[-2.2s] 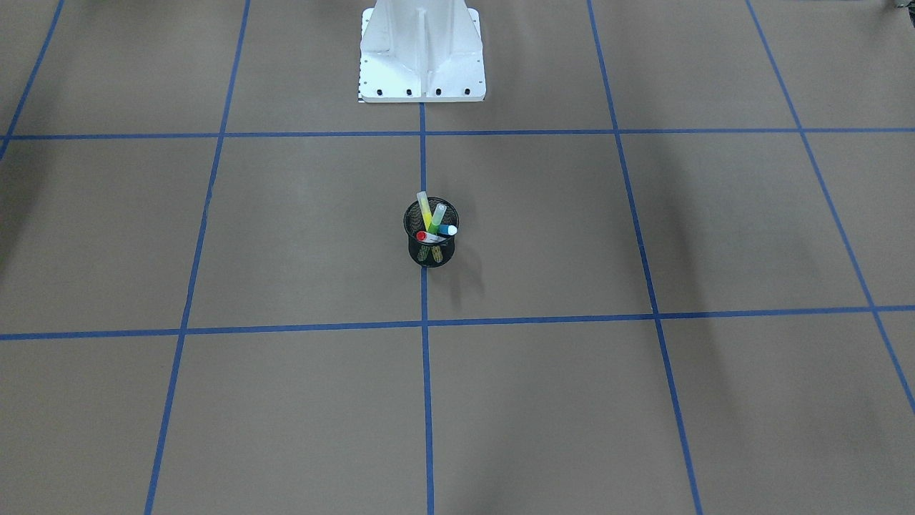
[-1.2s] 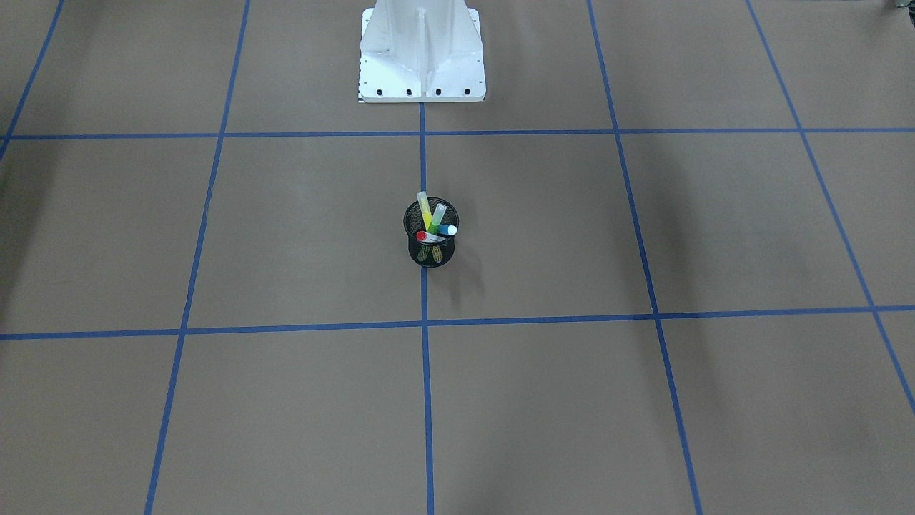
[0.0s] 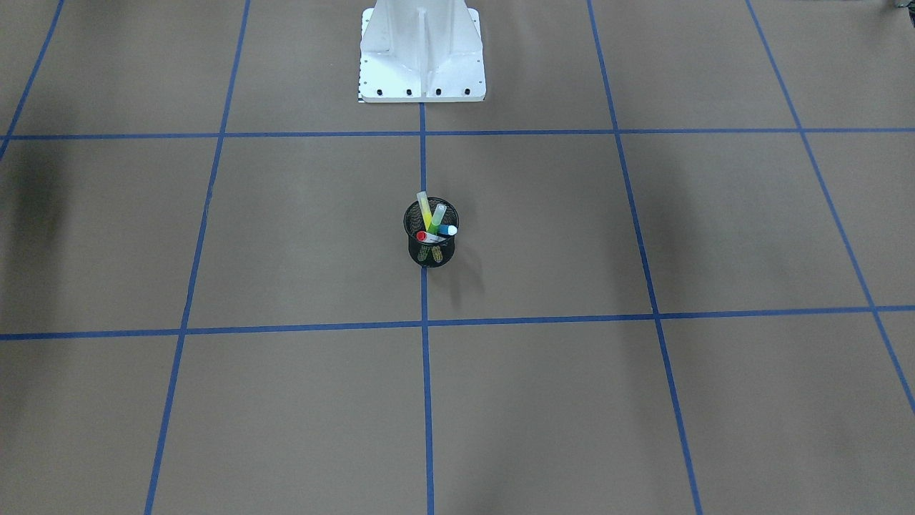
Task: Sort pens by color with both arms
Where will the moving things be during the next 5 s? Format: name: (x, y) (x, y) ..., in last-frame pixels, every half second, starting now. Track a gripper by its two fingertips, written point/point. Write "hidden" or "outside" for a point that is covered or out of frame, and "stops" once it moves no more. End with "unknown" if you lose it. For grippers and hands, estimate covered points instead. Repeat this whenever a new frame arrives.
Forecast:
robot's right gripper: outside (44, 250)/outside (160, 241)/(100, 262) (259, 236)/(200, 254) (320, 228)/(261, 242) (387, 207)/(328, 216) (449, 210)/(390, 216) (483, 218)/(429, 223) (481, 219)/(438, 222) (473, 225)/(440, 227) (468, 229)/(439, 230)

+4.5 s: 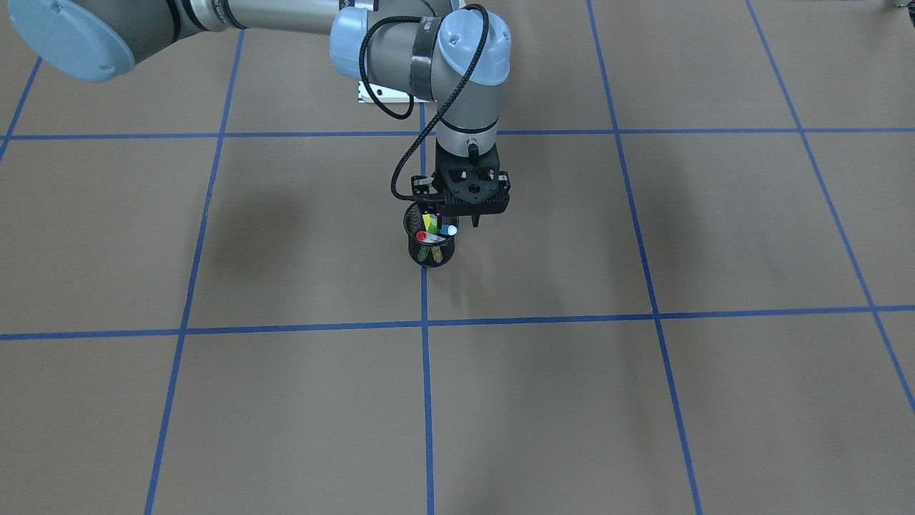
blue marker: (436, 239) (436, 239) (436, 239) (437, 237) (438, 236) (441, 230) (436, 226) (410, 227) (387, 236) (368, 260) (359, 274)
green highlighter: (432, 232) (432, 232) (432, 232) (432, 232) (432, 230) (430, 221) (429, 214) stops
robot's right gripper: (474, 225)/(440, 227) (468, 228)/(439, 230) (467, 230)/(444, 231) (465, 233)/(447, 234) (461, 235)/(450, 235) (465, 234)/(454, 235) (455, 221)/(443, 222) (435, 220)/(422, 221) (378, 257)/(364, 258) (362, 293)/(350, 294) (363, 306)/(351, 307)

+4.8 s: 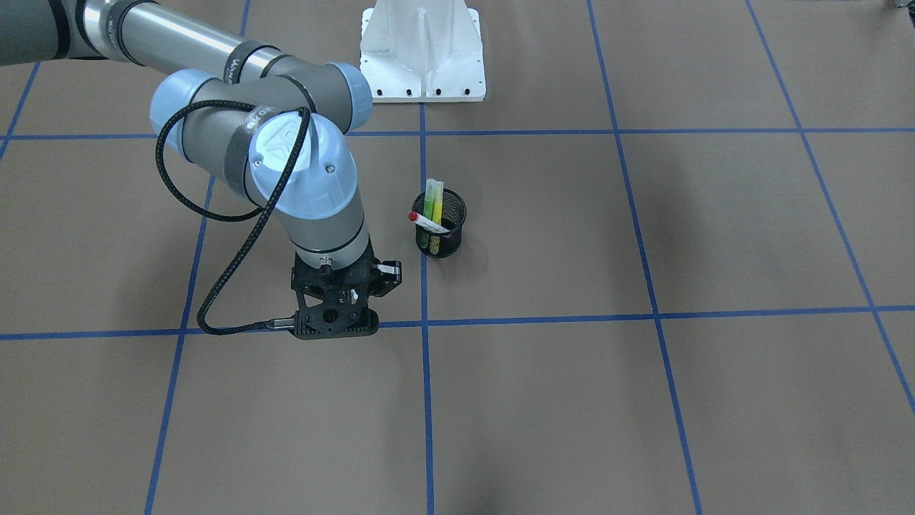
blue marker: (357, 272) (360, 277) (363, 282) (365, 286) stops
robot's left gripper: outside outside outside outside outside outside outside outside (913, 236)/(855, 243) (775, 217)/(716, 234) (635, 197)/(579, 220)
robot's right gripper: (363, 306)/(351, 306) (366, 305)/(354, 306) (374, 302)/(363, 302) (374, 302)/(363, 302) (373, 303)/(363, 303) (375, 304)/(360, 304) (385, 305)/(346, 304) (382, 305)/(333, 304) (294, 311)/(238, 314) (188, 320)/(127, 327) (97, 307)/(28, 320)

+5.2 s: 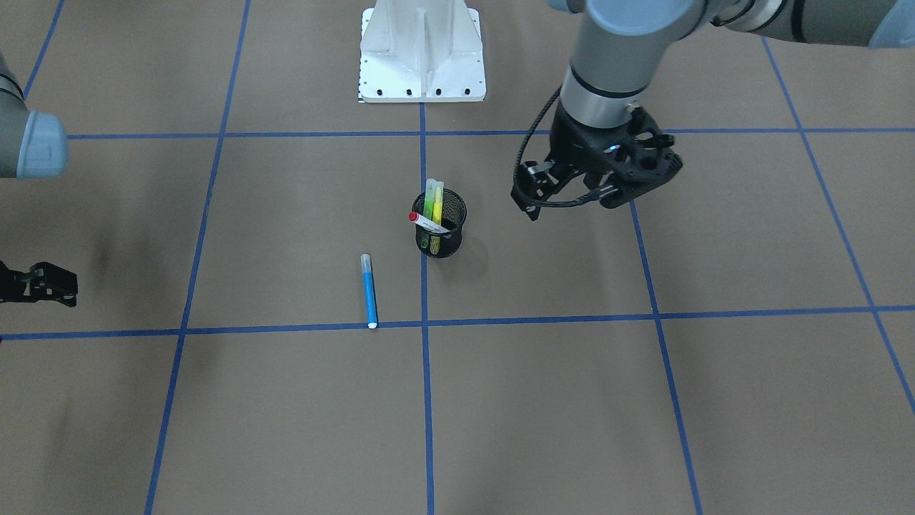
red and white marker: (433, 226) (433, 226) (433, 226) (433, 226) (433, 226) (433, 226) (433, 225) (433, 225) (432, 224) (428, 217) (421, 207)
robot's left gripper: (589, 191)/(535, 216) (466, 195)/(415, 226) (433, 217)/(385, 251) (429, 215)/(388, 243) (430, 212)/(399, 233) (430, 210)/(404, 227) (429, 209)/(410, 222) (431, 213)/(417, 222) (429, 214)/(420, 220) (430, 191)/(420, 197) (420, 165)/(410, 170)
robot's right gripper: (73, 302)/(3, 317) (24, 290)/outside (13, 285)/outside stops

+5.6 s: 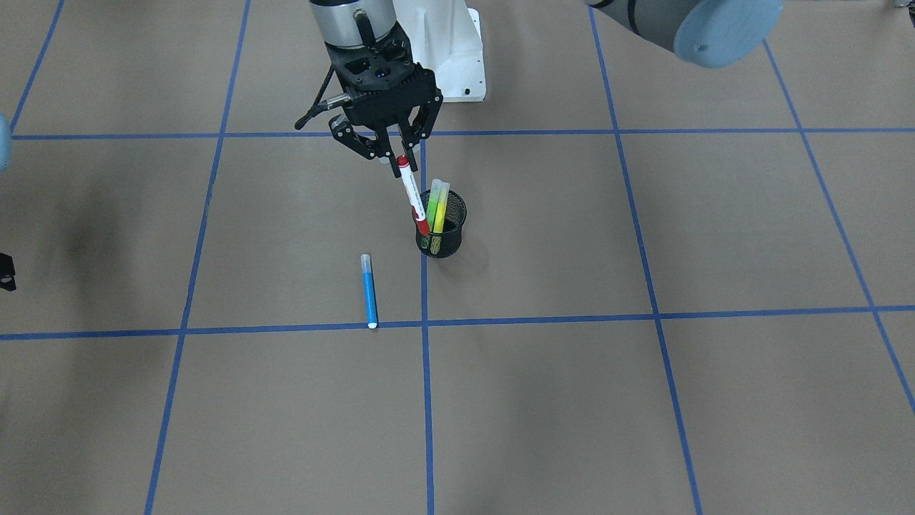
blue marker: (369, 290) (369, 290) (369, 290) (369, 290) (369, 290) (369, 290) (360, 293) (346, 297) stops
red and white marker: (413, 196) (423, 255) (418, 289) (407, 310) (398, 316) (392, 305) (394, 299) (403, 296) (409, 294) (416, 292) (419, 290)
robot's left gripper: (413, 170)/(400, 174) (422, 229)/(410, 232) (422, 278)/(410, 282) (405, 296)/(395, 300) (395, 284)/(385, 288) (388, 272)/(379, 275) (388, 270)/(377, 274) (398, 257)/(356, 268) (391, 218)/(336, 226) (438, 168)/(378, 178) (533, 170)/(469, 178)
robot's right gripper: (11, 285)/outside (11, 285)/outside (12, 285)/outside (12, 285)/outside (12, 286)/outside (11, 285)/outside (11, 286)/outside (11, 286)/outside (14, 287)/outside (33, 290)/outside (82, 294)/(15, 313)

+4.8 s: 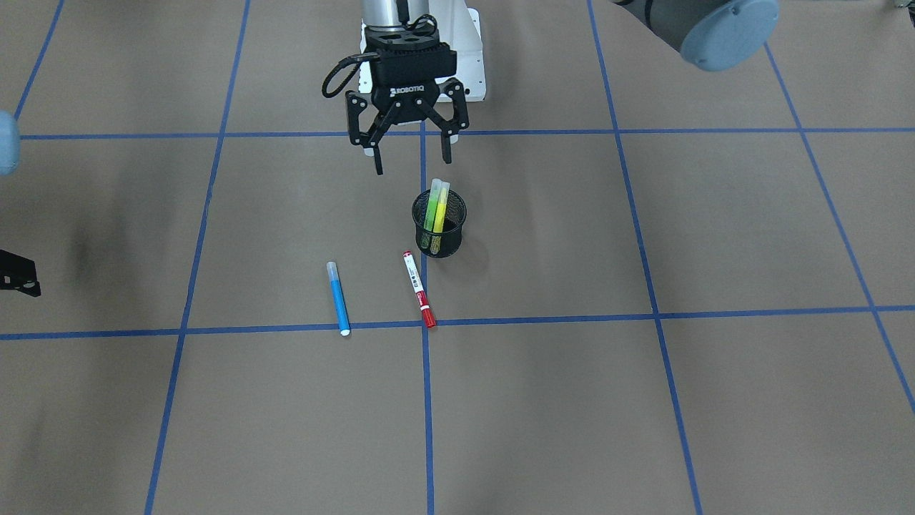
robot's left gripper: (480, 164)/(417, 173) (596, 174)/(528, 180) (742, 186)/(666, 185) (856, 191)/(772, 186) outside/(850, 200) outside/(893, 209) stops
robot's right gripper: (51, 294)/outside (121, 286)/(55, 303) (187, 263)/(123, 277) (260, 241)/(198, 251) (324, 224)/(264, 231) (371, 208)/(314, 212) (405, 190)/(350, 192) (429, 177)/(376, 178) (442, 180)/(401, 180) (451, 186)/(416, 185) (442, 184)/(410, 183)

